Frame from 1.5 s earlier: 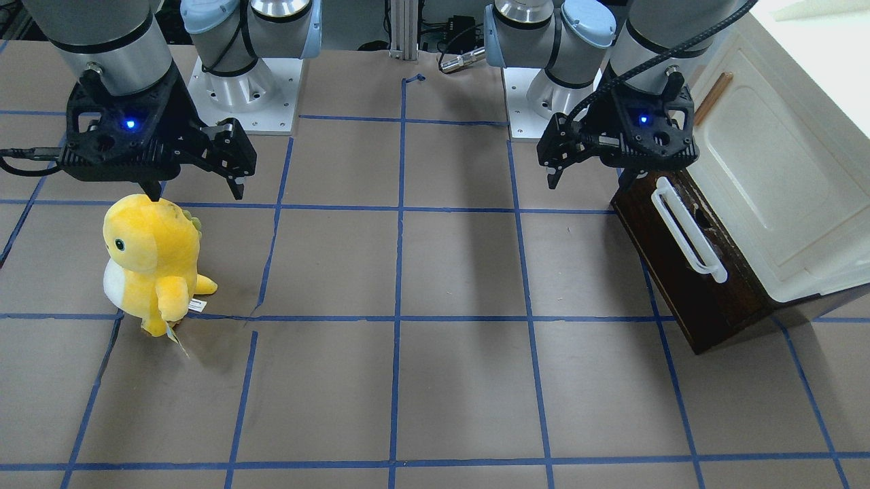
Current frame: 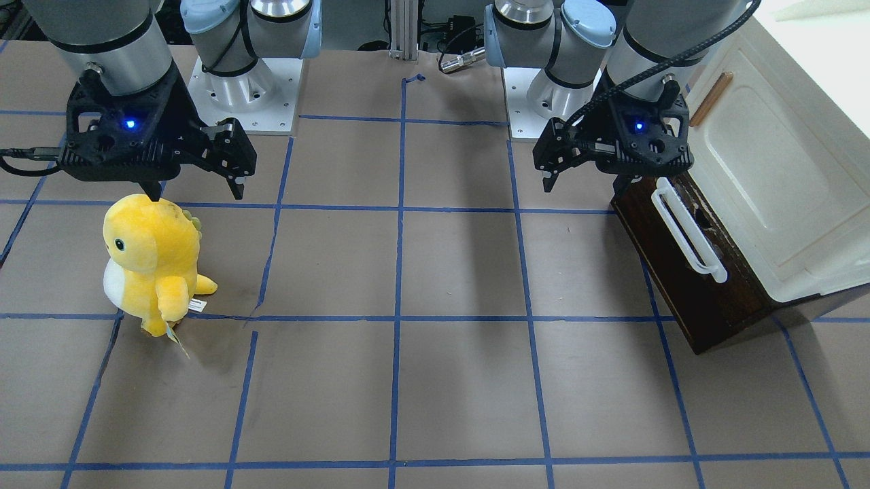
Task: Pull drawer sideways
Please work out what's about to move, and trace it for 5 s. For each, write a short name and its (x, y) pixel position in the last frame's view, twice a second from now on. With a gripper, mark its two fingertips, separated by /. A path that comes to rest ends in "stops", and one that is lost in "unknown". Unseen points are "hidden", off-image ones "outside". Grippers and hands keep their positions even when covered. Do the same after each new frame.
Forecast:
robot's left gripper: (613, 191)/(550, 188) (613, 191)/(550, 189) (612, 189)/(550, 189) (618, 195)/(559, 204) (630, 203)/(576, 225) (639, 204)/(592, 234) (645, 208)/(601, 241) (662, 213)/(623, 247) (678, 218)/(639, 252) (686, 230)/(647, 263) (687, 238)/(643, 268)

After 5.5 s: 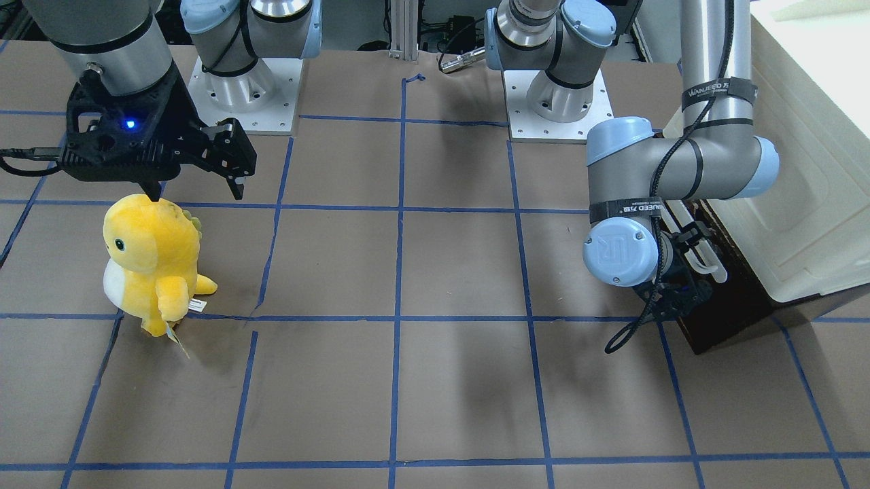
robot's left gripper: (689, 240)/(643, 266) (686, 239)/(641, 264) (686, 236)/(641, 260) (681, 233)/(644, 254) (682, 230)/(645, 250) (680, 227)/(647, 246) (680, 226)/(649, 242) (680, 225)/(659, 237) (681, 226)/(663, 236) (678, 226)/(669, 232) (677, 225)/(669, 229)

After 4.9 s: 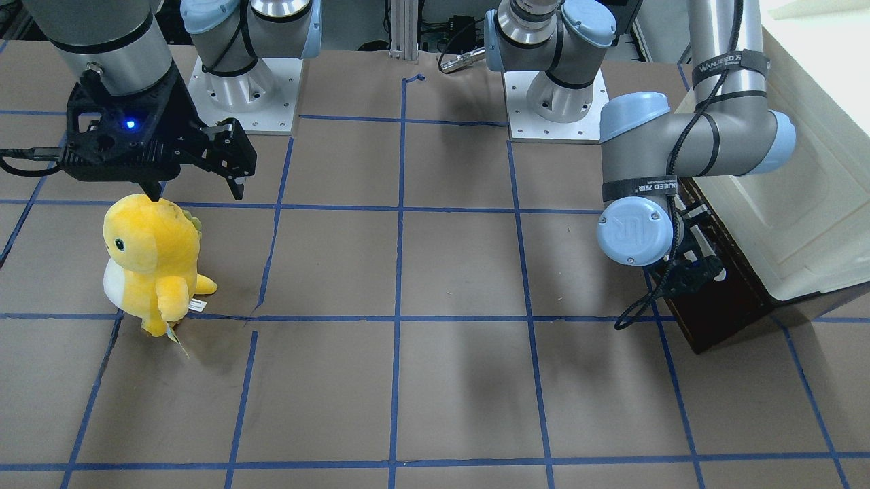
dark wooden drawer with white handle: (756, 228) (753, 229) (749, 230) (747, 231) (745, 231) (744, 231) (737, 233) (732, 235) (727, 236) (721, 237) (715, 238)
robot's left gripper: (678, 224)/(670, 229) (675, 227)/(667, 232) (672, 228)/(664, 233) (667, 229)/(660, 234) (670, 227)/(662, 231) (666, 228)/(658, 233) (658, 229)/(651, 234) (655, 229)/(647, 234) (648, 231)/(640, 236) (643, 232)/(636, 237) (637, 234)/(629, 239)

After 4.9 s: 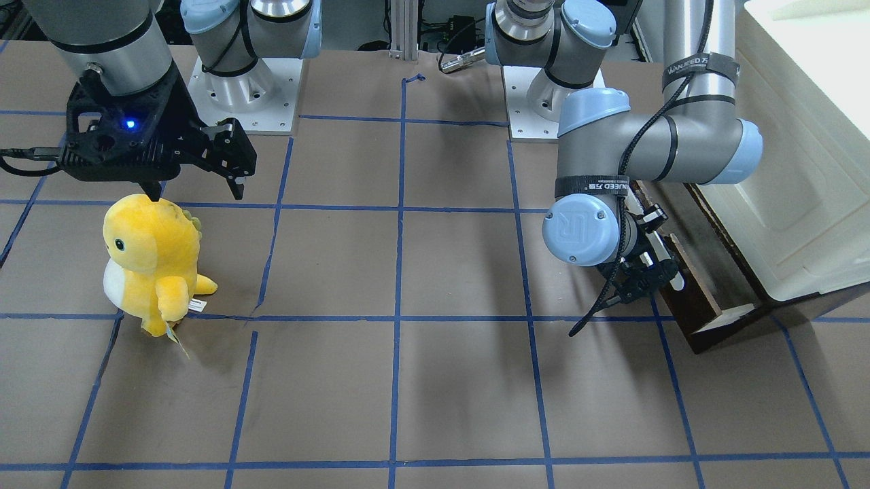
dark wooden drawer with white handle: (716, 238) (712, 239) (705, 241) (698, 243) (688, 246) (679, 249) stops
robot's left gripper: (639, 233)/(631, 238) (633, 237)/(626, 242) (631, 237)/(623, 242) (622, 241)/(614, 247) (612, 245)/(605, 250) (601, 248)/(594, 253) (606, 246)/(589, 257) (611, 234)/(564, 264) (588, 225)/(530, 244) (600, 198)/(534, 204) (637, 168)/(569, 166)

